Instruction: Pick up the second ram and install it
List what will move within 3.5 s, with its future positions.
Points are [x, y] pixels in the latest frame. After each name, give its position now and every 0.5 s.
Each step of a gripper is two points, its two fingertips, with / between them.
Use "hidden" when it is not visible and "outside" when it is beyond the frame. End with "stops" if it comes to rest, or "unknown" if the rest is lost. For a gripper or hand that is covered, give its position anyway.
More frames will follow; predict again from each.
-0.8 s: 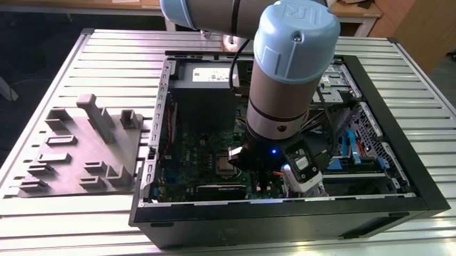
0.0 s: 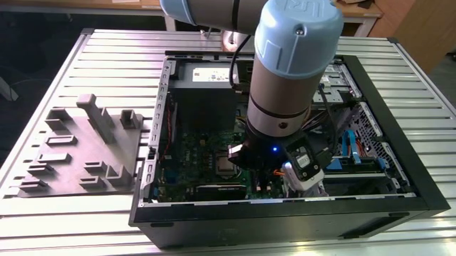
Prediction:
gripper: [261, 177]/[261, 177] [262, 174]/[262, 174] [263, 171]/[263, 171] [263, 171]/[263, 171] [262, 168]/[262, 168] [261, 160]/[261, 160] [260, 154]/[260, 154] [260, 152]/[260, 152]

